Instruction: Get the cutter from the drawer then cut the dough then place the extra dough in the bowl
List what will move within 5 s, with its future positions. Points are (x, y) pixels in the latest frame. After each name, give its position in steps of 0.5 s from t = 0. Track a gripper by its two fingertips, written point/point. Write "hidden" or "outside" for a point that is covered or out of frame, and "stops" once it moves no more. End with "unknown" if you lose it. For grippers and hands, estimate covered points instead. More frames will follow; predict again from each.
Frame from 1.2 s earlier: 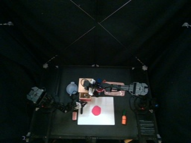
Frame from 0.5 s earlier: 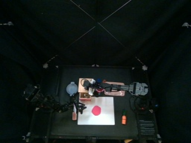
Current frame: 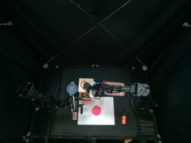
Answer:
left gripper: (83, 99)/(85, 104) (79, 98)/(79, 103) (78, 97)/(77, 103) stops
right gripper: (87, 93)/(88, 89) (86, 95)/(86, 92) (85, 97)/(85, 93) (84, 97)/(84, 93) (84, 97)/(84, 94) (84, 97)/(84, 94) stops

